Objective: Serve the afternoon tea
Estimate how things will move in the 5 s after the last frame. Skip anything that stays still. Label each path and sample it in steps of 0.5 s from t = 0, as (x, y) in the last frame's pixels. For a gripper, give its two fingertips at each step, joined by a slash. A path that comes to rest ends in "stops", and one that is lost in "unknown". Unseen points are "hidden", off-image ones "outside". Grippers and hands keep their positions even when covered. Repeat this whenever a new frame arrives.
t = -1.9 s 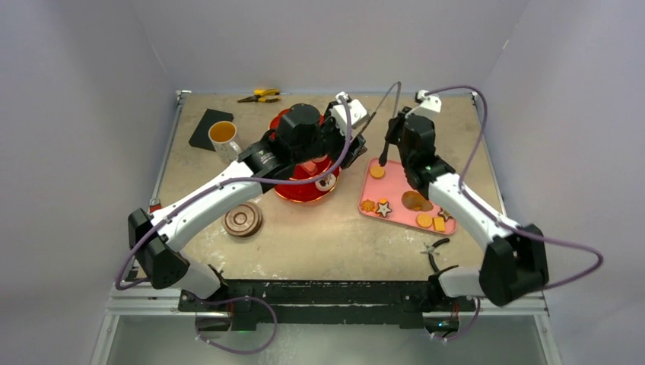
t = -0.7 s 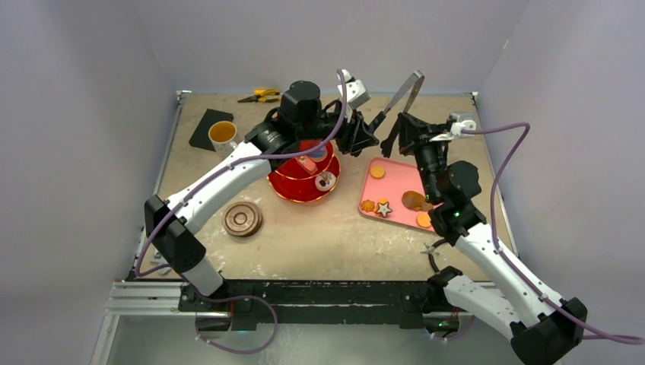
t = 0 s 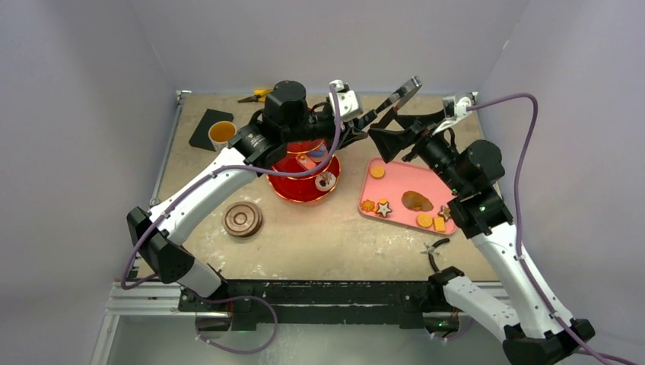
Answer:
metal tongs with black tips: (388, 109) (388, 111) (387, 114) (385, 113) (383, 114) (387, 130) (389, 139) (389, 144) (388, 150) (387, 155) (385, 134)
round orange biscuit: (377, 171) (377, 171) (377, 171) (377, 171) (377, 171) (377, 171) (377, 171) (378, 172) (379, 172) (378, 174) (372, 153)
robot's left gripper: (365, 126)/(368, 134) (362, 126)/(364, 134) (363, 126)/(365, 135) (358, 124)/(361, 132) (358, 117)/(365, 140) (342, 98)/(360, 130) (229, 49)/(260, 60) (225, 93)/(254, 100) stops
robot's right gripper: (371, 128)/(395, 116) (361, 124)/(382, 113) (359, 115)/(378, 110) (356, 115)/(373, 111) (357, 116)/(371, 113) (371, 128)/(390, 127) (380, 139)/(400, 141) (378, 147)/(397, 149) (378, 154)/(395, 156) (379, 155)/(392, 156) (381, 147)/(393, 148)

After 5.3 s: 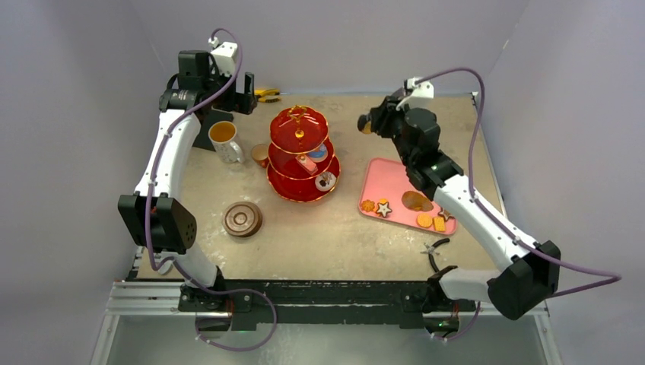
metal tongs with black tips: (384, 109) (353, 88) (331, 101) (328, 102) (358, 138) (379, 171) (388, 188) (391, 190) (392, 190) (393, 185) (392, 181)
round orange biscuit: (367, 127) (333, 107) (318, 125) (313, 133) stops
robot's right gripper: (373, 109)/(386, 110) (336, 89)/(349, 87) (315, 108)/(329, 105) (315, 107)/(333, 102) (350, 128)/(368, 125) (370, 183)/(387, 184) (383, 187)/(400, 191) (385, 192)/(402, 197) (387, 189)/(399, 192) (389, 179)/(399, 182) (385, 181)/(394, 183)

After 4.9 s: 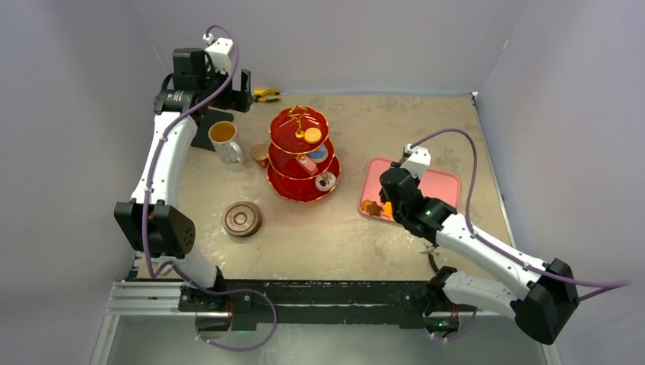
metal tongs with black tips: (394, 179) (384, 187) (383, 187) (384, 188) (386, 188) (385, 147) (355, 85) (329, 81) (326, 81) (330, 80) (370, 106)
white-iced star cookie: (374, 208) (375, 209) (374, 209) (375, 209) (377, 209) (369, 172) (335, 107) (315, 107) (308, 114) (303, 121) (303, 121)
robot's right gripper: (388, 179)/(397, 181) (376, 185)/(390, 188) (374, 187)/(390, 190) (377, 190)/(387, 191) (380, 186)/(389, 188) (378, 155)/(387, 156) (348, 72)/(358, 73) (320, 82)/(328, 82) (317, 81)/(327, 81) (320, 79)/(331, 79) (372, 109)/(381, 109)

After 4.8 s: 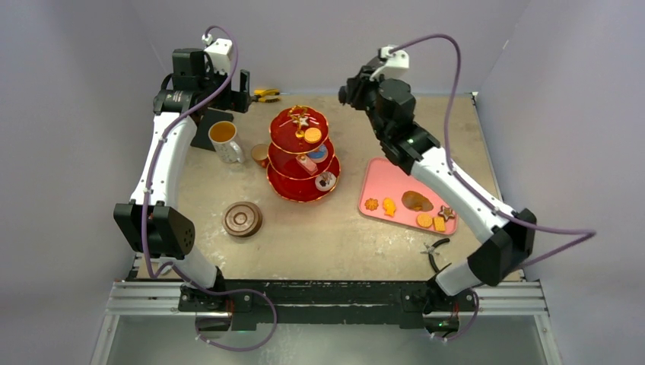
metal tongs with black tips: (361, 82) (384, 142) (398, 178) (399, 184) (399, 187) (399, 188) (399, 185) (399, 181) (399, 172) (403, 140) (396, 120)
robot's left gripper: (220, 94)/(251, 101) (220, 94)/(251, 101) (220, 94)/(251, 101) (220, 94)/(251, 101) (220, 94)/(251, 101) (220, 94)/(251, 101) (220, 94)/(251, 101) (220, 94)/(251, 101) (221, 94)/(251, 101) (301, 78)/(324, 103) (363, 114)/(377, 144)
robot's right gripper: (350, 79)/(359, 80) (386, 163)/(393, 164) (390, 181)/(402, 183) (393, 184)/(409, 188) (392, 187)/(408, 191) (397, 185)/(403, 187) (398, 180)/(406, 183) (394, 174)/(409, 179) (397, 174)/(408, 178) (400, 140)/(411, 145) (394, 114)/(401, 115)

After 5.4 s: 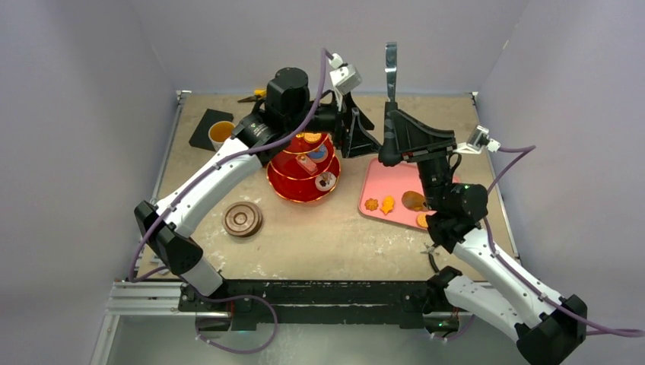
metal tongs with black tips: (390, 106) (387, 101) (384, 95) (381, 93) (380, 91) (379, 90) (379, 89) (380, 89) (370, 89) (362, 90) (356, 94)
robot's left gripper: (377, 129)/(384, 149) (370, 133)/(370, 155) (377, 141)/(372, 159) (378, 142)/(374, 158) (367, 129)/(364, 144) (374, 139)/(369, 154) (372, 142)/(367, 157) (371, 140)/(366, 155) (375, 141)/(371, 155) (374, 148)/(374, 149) (358, 148)/(357, 149)
robot's right gripper: (394, 110)/(397, 109) (396, 109)/(399, 107) (388, 100)/(391, 98) (386, 99)/(389, 96) (394, 99)/(397, 96) (383, 96)/(385, 94) (385, 96)/(388, 93) (384, 96)/(386, 93) (381, 93)/(382, 90) (373, 97)/(374, 93) (380, 93)/(396, 80)

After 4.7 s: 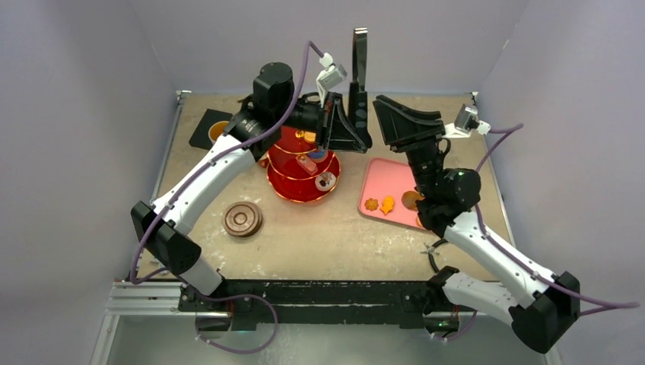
metal tongs with black tips: (359, 90) (358, 106) (359, 133) (359, 134) (359, 134) (356, 132) (372, 131) (392, 135) (402, 158) (403, 172) (391, 204)
robot's left gripper: (367, 146)/(367, 147) (355, 156)/(355, 157) (341, 178)/(341, 180) (338, 180)/(338, 182) (338, 181)/(338, 182) (338, 179)/(337, 181) (336, 140)/(337, 164) (310, 95)/(328, 121) (293, 88)/(316, 108) stops
robot's right gripper: (377, 99)/(380, 95) (374, 95)/(399, 71) (358, 143)/(371, 105) (348, 153)/(353, 117) (344, 154)/(344, 119) (337, 151)/(337, 128) (345, 130)/(352, 118) (377, 141)/(392, 138) (391, 161)/(409, 164) (393, 172)/(411, 177) (394, 177)/(410, 184)

